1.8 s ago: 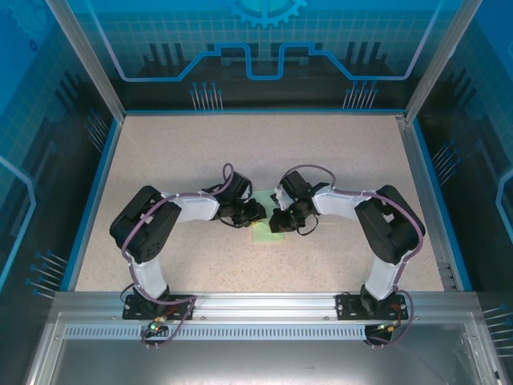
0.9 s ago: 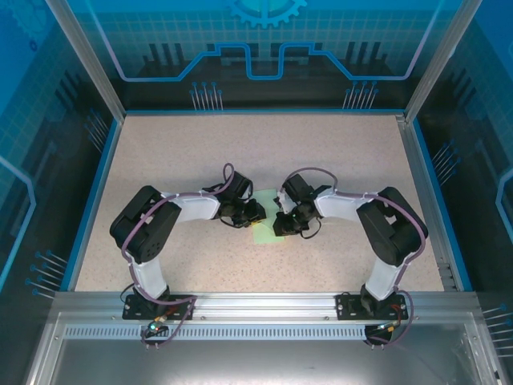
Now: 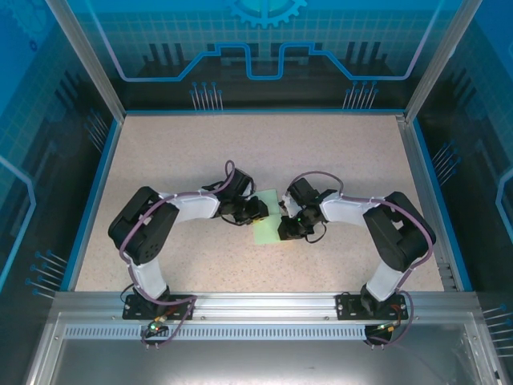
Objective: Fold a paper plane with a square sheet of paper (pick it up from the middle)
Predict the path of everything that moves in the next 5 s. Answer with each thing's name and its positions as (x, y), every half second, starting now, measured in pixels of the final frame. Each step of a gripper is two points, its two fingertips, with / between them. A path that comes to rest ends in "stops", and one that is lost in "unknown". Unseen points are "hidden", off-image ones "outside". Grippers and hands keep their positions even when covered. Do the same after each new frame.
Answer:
robot's left gripper: (262, 218)/(267, 216) (265, 219)/(269, 217) (269, 225)/(271, 224) (268, 226)/(270, 226) (263, 223)/(265, 222) (250, 213)/(252, 212) (239, 204)/(247, 201) (250, 213)/(257, 208) (254, 218)/(262, 213) (254, 222)/(264, 216) (259, 217)/(264, 214)
robot's right gripper: (282, 238)/(283, 238) (281, 238)/(283, 238) (281, 238)/(283, 238) (282, 238)/(283, 238) (282, 239)/(283, 239) (282, 239)/(283, 239) (274, 220)/(282, 220) (278, 212)/(285, 212) stops

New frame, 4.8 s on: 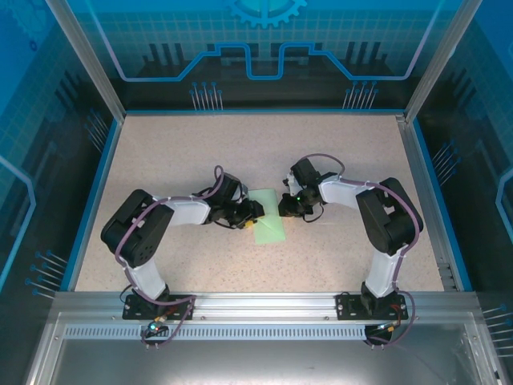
light green folded paper: (267, 217) (264, 212) (261, 208) (230, 186) (217, 176) (227, 180) (245, 196) (253, 205) (255, 207) (257, 208) (261, 209)
robot's left gripper: (256, 221)/(264, 216) (261, 216)/(265, 214) (261, 213)/(261, 213) (233, 180)/(234, 180) (225, 184)/(226, 185) (241, 197)/(245, 199) (251, 207)/(260, 210) (256, 191)/(267, 190) (230, 208)/(237, 205) (234, 215)/(241, 212) (244, 225)/(249, 222)
robot's right gripper: (281, 214)/(284, 215) (281, 214)/(284, 215) (286, 195)/(300, 198) (305, 192)/(326, 198) (315, 196)/(336, 204) (319, 196)/(340, 205) (319, 198)/(340, 207) (315, 200)/(335, 209) (269, 194)/(286, 198) (263, 194)/(279, 197) (259, 202)/(270, 205)

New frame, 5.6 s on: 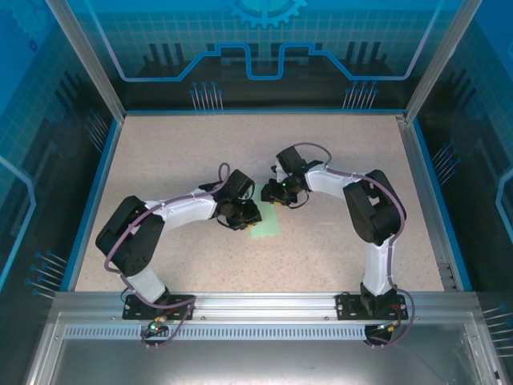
robot's left gripper: (254, 224)/(258, 222) (253, 214)/(256, 213) (253, 218)/(255, 217) (253, 218)/(255, 217) (253, 218)/(255, 217) (253, 211)/(257, 209) (250, 207)/(253, 206) (250, 206)/(253, 205) (248, 196)/(252, 195) (245, 200)/(248, 199) (245, 200)/(248, 199)
robot's right gripper: (263, 200)/(270, 202) (272, 213)/(284, 215) (273, 224)/(284, 228) (271, 228)/(281, 231) (272, 229)/(277, 232) (277, 229)/(277, 229) (274, 225)/(274, 225) (262, 216)/(262, 216) (257, 216)/(257, 216) (254, 214)/(254, 214) (251, 214)/(251, 214)

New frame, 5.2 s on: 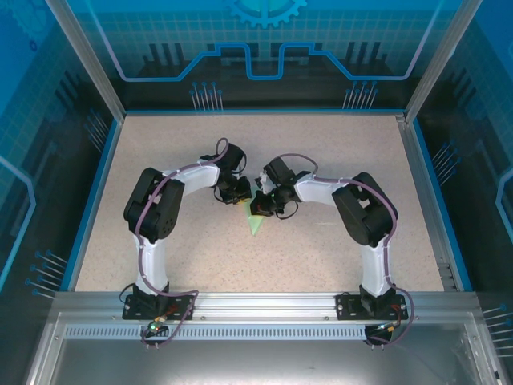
robot's left gripper: (245, 200)/(248, 199) (245, 201)/(248, 200) (245, 201)/(248, 200) (245, 201)/(248, 200) (245, 201)/(248, 200) (231, 186)/(234, 184) (226, 194)/(229, 192) (233, 200)/(236, 198) (244, 210)/(245, 209) (245, 213)/(245, 213) (245, 214)/(245, 214)

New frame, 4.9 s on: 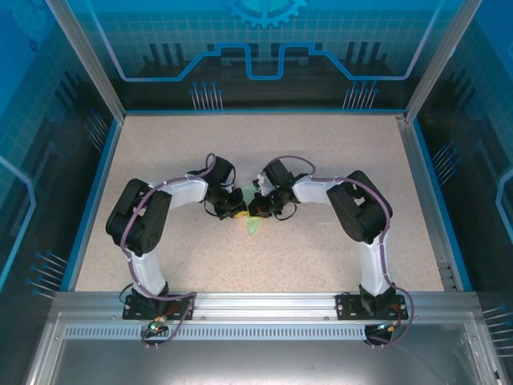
robot's right gripper: (250, 216)/(250, 216) (250, 216)/(250, 216) (252, 214)/(252, 214) (254, 216)/(254, 216) (254, 216)/(254, 216) (254, 215)/(254, 215) (264, 205)/(264, 205) (264, 208)/(264, 208) (267, 204)/(267, 204) (268, 195)/(268, 195) (254, 228)/(254, 228)

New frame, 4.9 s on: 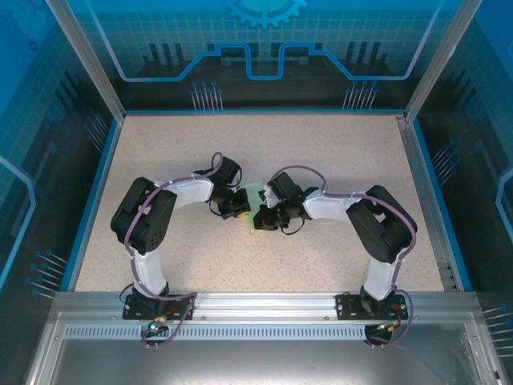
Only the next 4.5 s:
robot's left gripper: (247, 213)/(247, 213) (247, 213)/(247, 213) (247, 214)/(247, 213) (247, 214)/(247, 213) (247, 213)/(247, 213) (247, 213)/(247, 213) (247, 213)/(247, 213) (247, 213)/(247, 213) (246, 211)/(247, 210) (254, 228)/(254, 228)

